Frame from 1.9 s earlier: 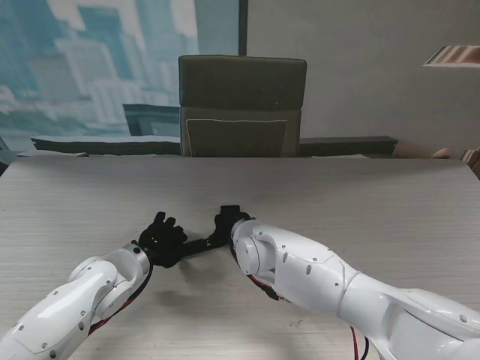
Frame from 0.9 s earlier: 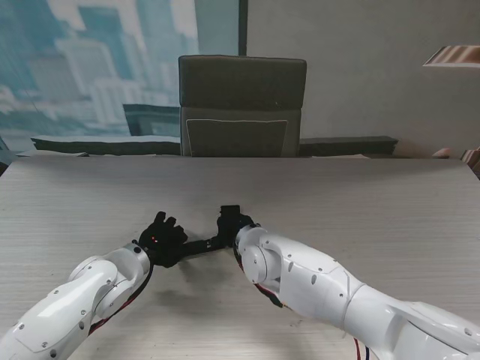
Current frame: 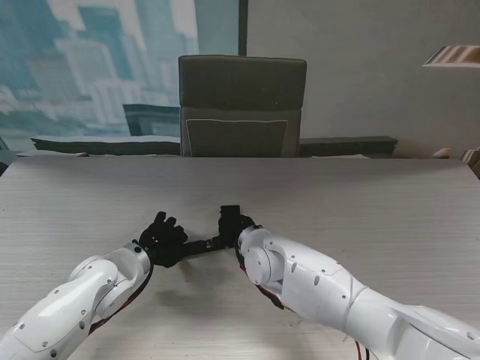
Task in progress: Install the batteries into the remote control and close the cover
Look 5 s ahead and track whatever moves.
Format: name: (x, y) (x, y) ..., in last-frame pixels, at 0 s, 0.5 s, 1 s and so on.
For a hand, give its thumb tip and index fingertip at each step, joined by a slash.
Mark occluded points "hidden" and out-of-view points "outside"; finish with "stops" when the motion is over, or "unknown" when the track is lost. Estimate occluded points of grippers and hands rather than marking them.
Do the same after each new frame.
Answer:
black battery cover: (230, 211) (230, 211) (230, 211) (230, 211) (231, 213) (233, 215) (238, 228) (240, 235) (243, 237) (244, 238) (246, 241)
right robot hand: (209, 242)/(221, 226) (216, 239)/(223, 219) (221, 234)/(222, 212) (229, 226)/(219, 205) (229, 225)/(221, 202) (229, 220)/(226, 201) (232, 232)/(228, 210) (236, 241)/(233, 216) (238, 241)/(236, 220) (239, 243)/(236, 222) (241, 246)/(238, 226)

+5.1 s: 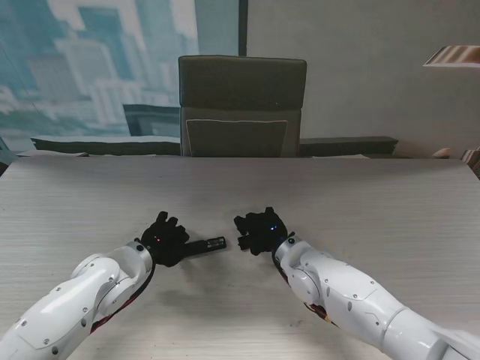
black battery cover: (247, 241) (246, 242) (246, 242) (246, 242) (247, 241) (247, 240) (240, 238) (226, 236) (221, 239) stops
right robot hand: (241, 247)/(239, 227) (239, 243)/(241, 223) (240, 245)/(239, 226) (240, 244)/(240, 227) (240, 243)/(240, 228) (240, 242)/(241, 229) (233, 241)/(235, 228) (221, 240)/(221, 225) (216, 242)/(215, 226) stops

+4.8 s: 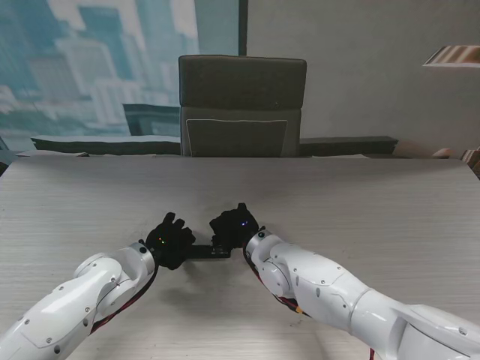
black battery cover: (221, 241) (221, 243) (221, 245) (222, 246) (223, 251) stops
right robot hand: (215, 245)/(214, 229) (215, 246)/(214, 230) (216, 247)/(215, 232) (217, 249)/(217, 234) (222, 255)/(221, 241) (223, 259)/(222, 244) (223, 259)/(221, 245) (225, 257)/(222, 243) (224, 245)/(229, 232) (222, 243)/(233, 229) (214, 249)/(233, 233)

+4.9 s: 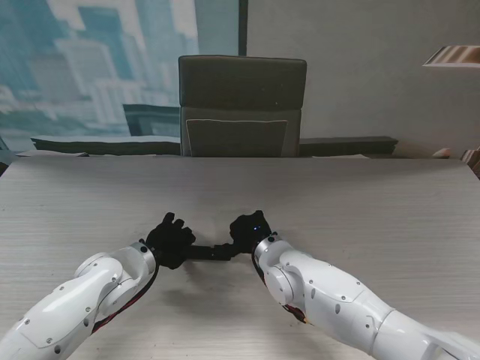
right robot hand: (215, 248)/(233, 232) (214, 250)/(232, 235) (213, 251)/(230, 237) (211, 251)/(227, 238) (211, 251)/(226, 237) (212, 251)/(227, 237) (214, 251)/(229, 238) (211, 251)/(225, 237) (210, 251)/(225, 234) (228, 248)/(241, 229) (250, 242)/(258, 220)

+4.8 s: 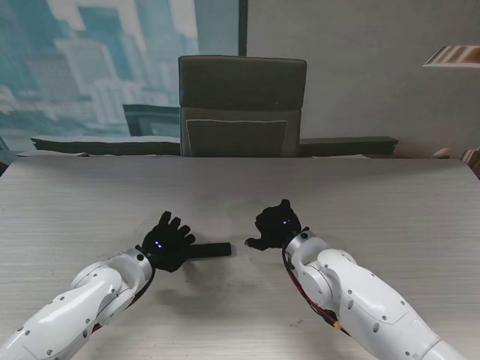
left robot hand: (187, 253)/(193, 238) (191, 249)/(198, 226) (194, 246)/(203, 214) (189, 247)/(198, 208) (179, 252)/(186, 204) (174, 255)/(180, 204) (173, 256)/(179, 206) (175, 255)/(180, 205) (176, 252)/(180, 204) stops
right robot hand: (246, 242)/(257, 223) (256, 241)/(259, 214) (267, 240)/(260, 204) (275, 241)/(266, 199) (283, 242)/(274, 196) (286, 241)/(278, 194) (287, 240)/(279, 193) (287, 240)/(280, 193) (287, 240)/(281, 194) stops

